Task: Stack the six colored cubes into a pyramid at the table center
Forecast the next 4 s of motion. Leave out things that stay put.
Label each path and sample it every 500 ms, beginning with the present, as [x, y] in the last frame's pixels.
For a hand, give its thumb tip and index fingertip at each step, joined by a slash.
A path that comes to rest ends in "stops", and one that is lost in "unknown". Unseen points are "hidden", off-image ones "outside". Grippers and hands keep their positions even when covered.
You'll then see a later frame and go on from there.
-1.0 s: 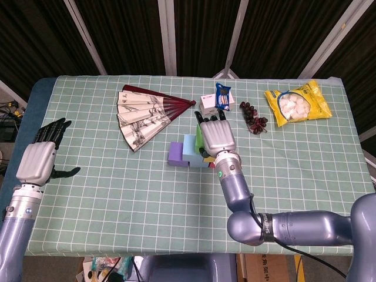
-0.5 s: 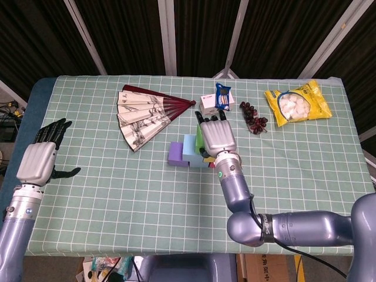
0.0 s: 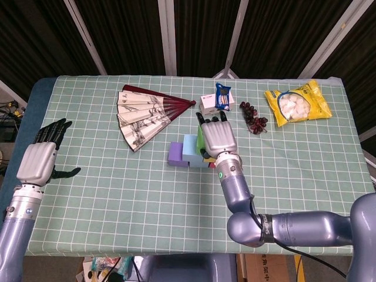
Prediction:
left robot hand: [80, 169]/[71, 122] [80, 169]/[71, 122] [80, 169]/[71, 122] [80, 169]/[71, 122] [80, 169]/[71, 122] [80, 169]/[71, 122] [81, 172]/[73, 125] [74, 180]/[65, 135] [62, 189]/[51, 146]
right robot hand: [206, 155]/[197, 113] [204, 155]/[196, 113] [203, 155]/[195, 113] [203, 155]/[195, 114] [202, 156]/[194, 116] [202, 161]/[194, 120] [228, 170]/[222, 127] [284, 190]/[288, 146] [317, 211]/[326, 170]

